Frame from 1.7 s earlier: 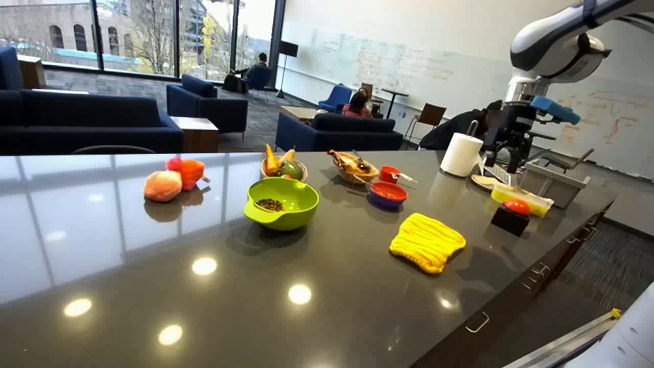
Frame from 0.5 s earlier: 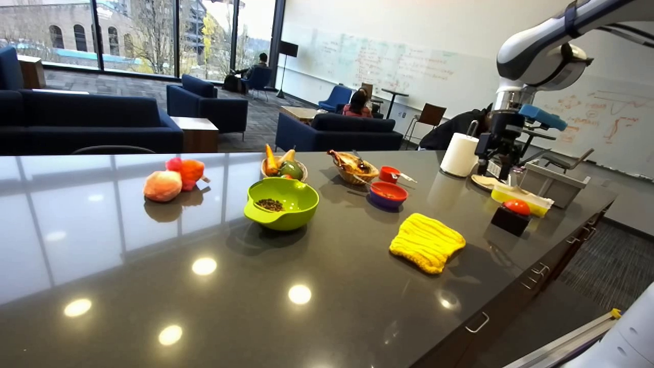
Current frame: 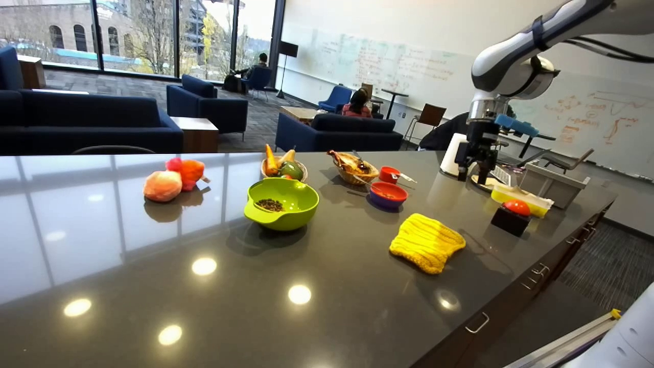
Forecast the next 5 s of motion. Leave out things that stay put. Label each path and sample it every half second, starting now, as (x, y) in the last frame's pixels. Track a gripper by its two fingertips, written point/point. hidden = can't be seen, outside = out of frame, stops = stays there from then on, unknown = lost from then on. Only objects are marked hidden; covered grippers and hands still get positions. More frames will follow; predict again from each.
gripper: (481, 185)/(463, 182) (458, 184)/(441, 182) (431, 184)/(414, 183) (406, 184)/(390, 185) (389, 190)/(373, 191) (375, 195)/(360, 197) (365, 199)/(349, 202) (352, 201)/(337, 206) (344, 203)/(329, 207) (333, 206)/(317, 212) (327, 211)/(312, 217)

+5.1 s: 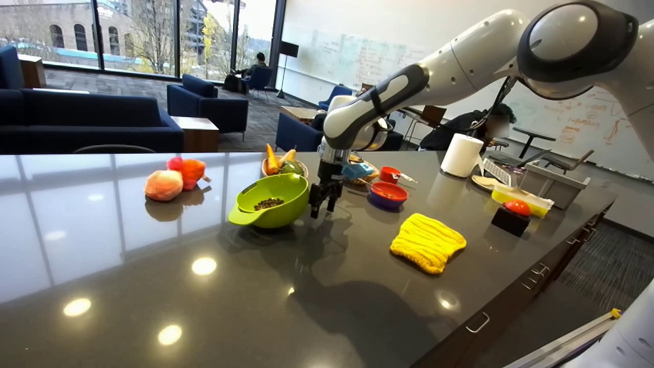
green plastic bowl with cereal: (271, 201) (282, 204) (284, 204) (284, 204) (284, 204) (284, 204) (284, 204) (285, 205) (290, 210) (296, 214) (300, 220)
gripper: (329, 211)/(315, 217) (348, 207)/(334, 214) (344, 189)/(329, 195) (345, 179)/(329, 185) (339, 181)/(322, 186) (332, 183)/(313, 185) (325, 185)/(308, 186) (325, 199)/(310, 202) (322, 210)/(314, 213) (316, 212)/(314, 213) (322, 214)/(321, 214)

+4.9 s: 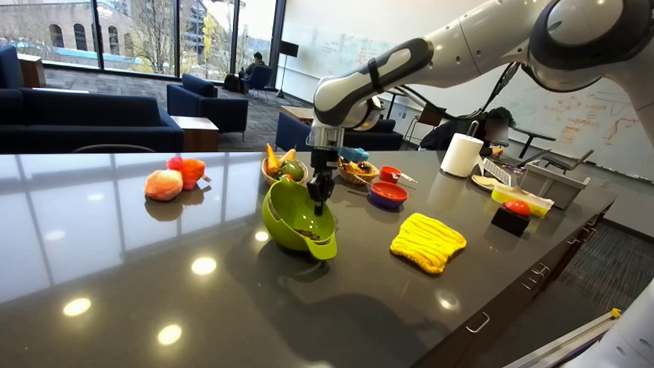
green plastic bowl with cereal: (299, 218) (303, 226) (308, 234) (302, 245) (290, 258) (280, 272) (271, 287) (262, 302) stops
gripper: (319, 214)/(318, 214) (328, 216)/(327, 217) (326, 221)/(325, 222) (320, 229)/(319, 230) (312, 238)/(311, 239) (304, 247)/(303, 248) (298, 263)/(296, 265) (298, 271)/(296, 273) (298, 258)/(284, 270) (297, 215)/(273, 229) (313, 169)/(295, 175)

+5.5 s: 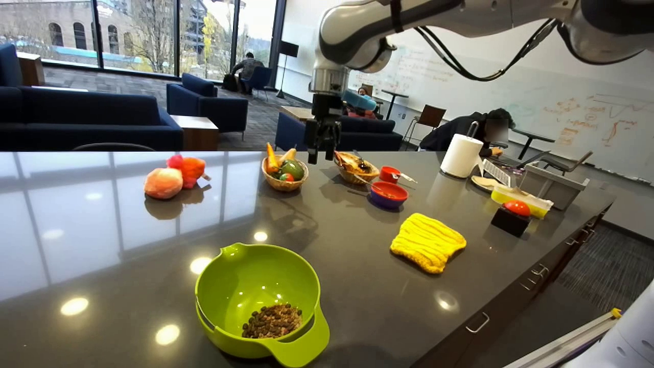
wicker basket of vegetables: (285, 174) (285, 174) (285, 174) (285, 174) (285, 174) (285, 174) (285, 174) (285, 176) (288, 177) (295, 177) (303, 180)
gripper: (328, 160)/(313, 164) (326, 164)/(310, 166) (317, 168)/(299, 169) (317, 169)/(297, 170) (318, 173)/(298, 173) (320, 177)/(299, 176) (320, 182)/(301, 182) (313, 181)/(306, 181) (312, 180)/(310, 180) (320, 181)/(318, 181) (328, 184)/(326, 184)

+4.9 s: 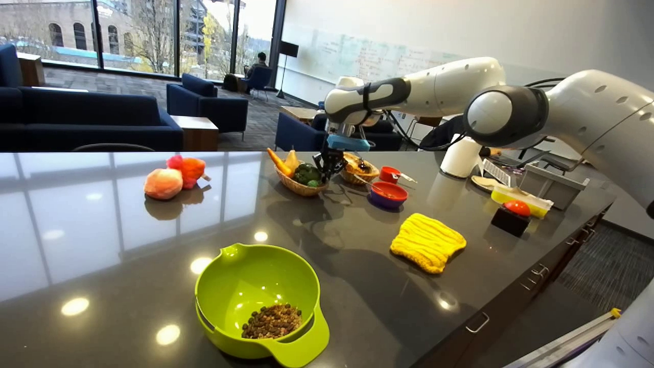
wicker basket of vegetables: (301, 179) (308, 184) (322, 195) (340, 209) (350, 228) (356, 244) (343, 246) (331, 246) (321, 245) stops
gripper: (327, 183)/(324, 183) (334, 189)/(332, 189) (349, 198)/(347, 198) (371, 214)/(369, 214) (384, 232)/(381, 232) (393, 243)/(391, 243) (382, 243)/(379, 243) (365, 240)/(360, 239) (370, 236)/(352, 230) (387, 226)/(363, 221) (402, 211)/(386, 210)

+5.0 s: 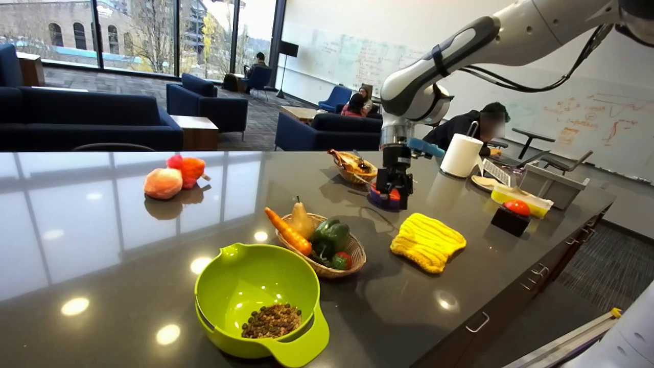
gripper: (402, 211)/(386, 210) (406, 193)/(396, 195) (404, 183)/(397, 188) (404, 179)/(398, 185) (401, 188)/(397, 194) (396, 191)/(392, 198) (396, 191)/(393, 198) (398, 196)/(396, 203) (397, 202)/(395, 208) (396, 202)/(395, 206) (394, 201)/(394, 202)

